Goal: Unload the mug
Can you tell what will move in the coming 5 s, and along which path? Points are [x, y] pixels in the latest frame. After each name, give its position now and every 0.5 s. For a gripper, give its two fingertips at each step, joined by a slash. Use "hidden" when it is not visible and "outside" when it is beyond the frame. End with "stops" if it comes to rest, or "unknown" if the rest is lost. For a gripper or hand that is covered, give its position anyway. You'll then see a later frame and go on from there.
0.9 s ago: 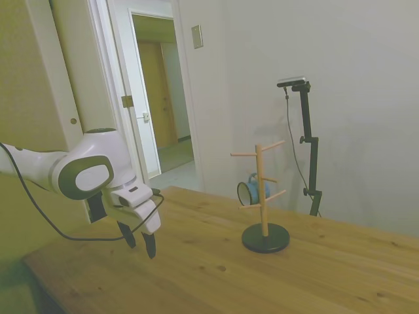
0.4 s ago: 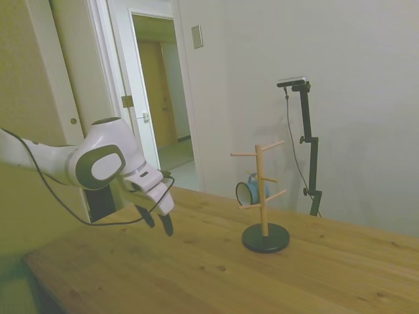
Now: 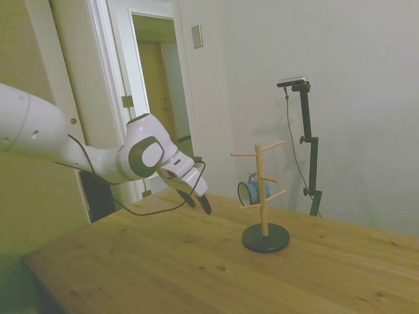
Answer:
blue enamel mug: [253, 192] [253, 192] [253, 192] [253, 192] [252, 192] [253, 191] [252, 189] [249, 187] [245, 184] [228, 183] [201, 183]
gripper: [208, 212]/[193, 206] [223, 196]/[210, 191] [236, 190]/[225, 186] [252, 192]/[242, 187] [256, 192]/[246, 187] [253, 190]/[247, 187] [249, 188]/[248, 188] [247, 187]/[246, 187] [241, 182]/[241, 182] [236, 180]/[236, 180] [223, 175]/[223, 175]

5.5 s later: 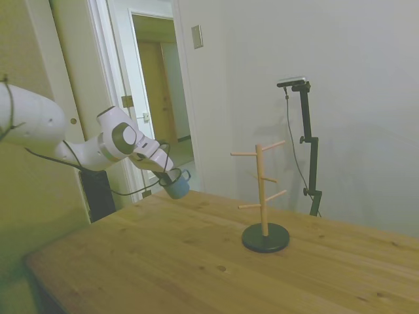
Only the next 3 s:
blue enamel mug: [175, 183] [185, 199] [211, 239] [214, 257] [216, 268] [218, 270] [220, 271]
gripper: [172, 183]/[172, 183] [175, 200]/[175, 200] [203, 239]/[203, 239] [208, 260]/[208, 260] [208, 265]/[208, 265] [207, 266]/[206, 265] [209, 239]/[198, 236]

